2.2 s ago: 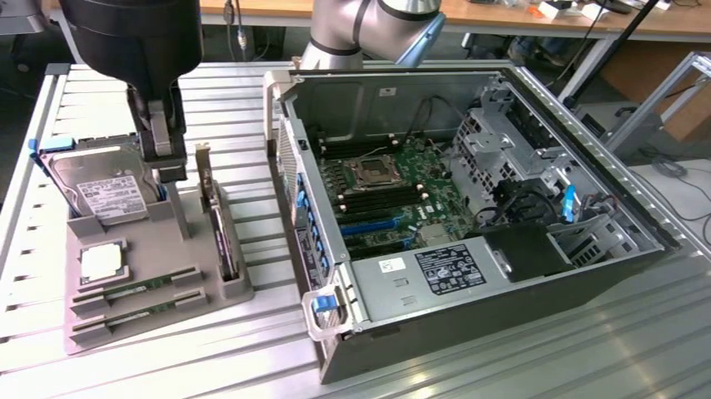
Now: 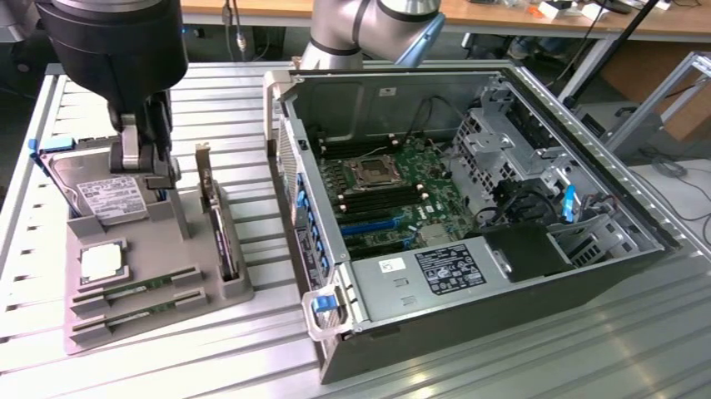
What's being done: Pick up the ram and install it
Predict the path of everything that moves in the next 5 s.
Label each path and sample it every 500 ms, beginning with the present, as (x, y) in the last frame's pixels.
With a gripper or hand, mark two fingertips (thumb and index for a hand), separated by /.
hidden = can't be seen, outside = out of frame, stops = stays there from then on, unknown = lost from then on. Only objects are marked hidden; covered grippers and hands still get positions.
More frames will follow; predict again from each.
gripper: (164, 182)/(164, 182) (162, 182)/(162, 182) (162, 181)/(162, 185) (163, 172)/(161, 194) (158, 175)/(156, 196) (153, 180)/(152, 202) (152, 187)/(151, 209) (151, 190)/(150, 213) (151, 194)/(150, 216) (152, 201)/(151, 223) (153, 207)/(152, 229)

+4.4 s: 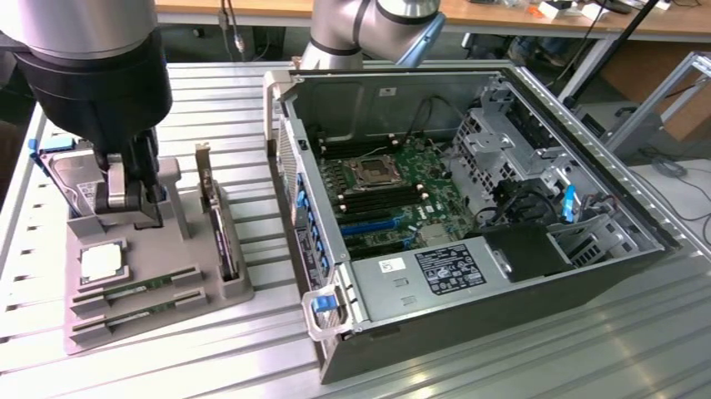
gripper: (151, 199)/(151, 222) (153, 205)/(152, 228) (154, 213)/(154, 235) (156, 220)/(156, 243) (157, 226)/(157, 249) (159, 232)/(158, 255) (160, 237)/(160, 260) (161, 241)/(161, 263) (162, 244)/(162, 267) (163, 248)/(163, 270) (158, 250)/(159, 272)

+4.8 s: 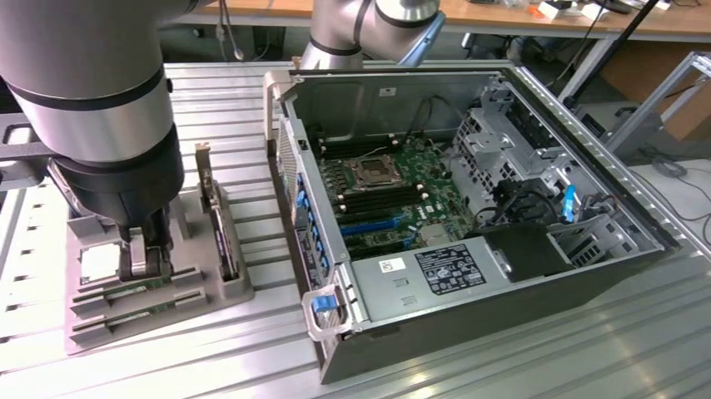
gripper: (162, 249)/(162, 271) (154, 252)/(154, 274) (149, 253)/(150, 276) (148, 255)/(149, 277) (148, 256)/(149, 279) (149, 258)/(149, 280) (149, 259)/(150, 282) (149, 261)/(150, 284) (150, 264)/(151, 286) stops

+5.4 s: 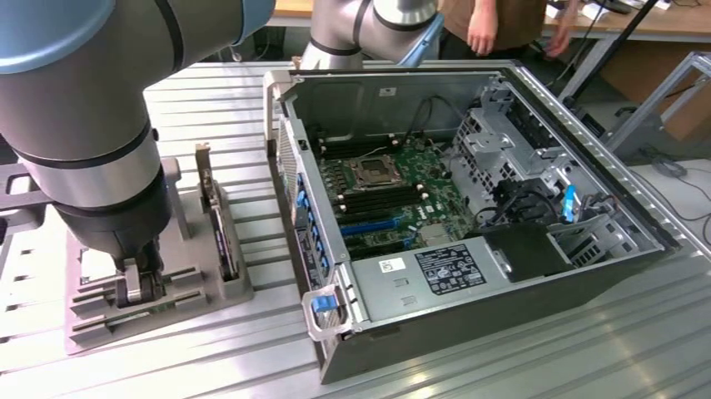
human hand on the left: (491, 47)/(485, 55) (519, 61)/(513, 69) (541, 76)/(535, 83) (565, 102)/(560, 111) (604, 144)/(603, 155) outside outside outside outside outside outside
human hand on the right: (547, 50)/(549, 59) (581, 82)/(581, 92) (607, 121)/(607, 132) (630, 167)/(631, 177) (668, 203)/(666, 211) outside outside outside outside outside outside
gripper: (153, 271)/(155, 292) (154, 273)/(156, 294) (155, 275)/(157, 296) (156, 277)/(158, 298) (157, 279)/(158, 300) (158, 281)/(159, 302) (155, 284)/(157, 305) (154, 287)/(157, 308) (155, 291)/(157, 311) (153, 293)/(156, 313) (150, 295)/(152, 316)

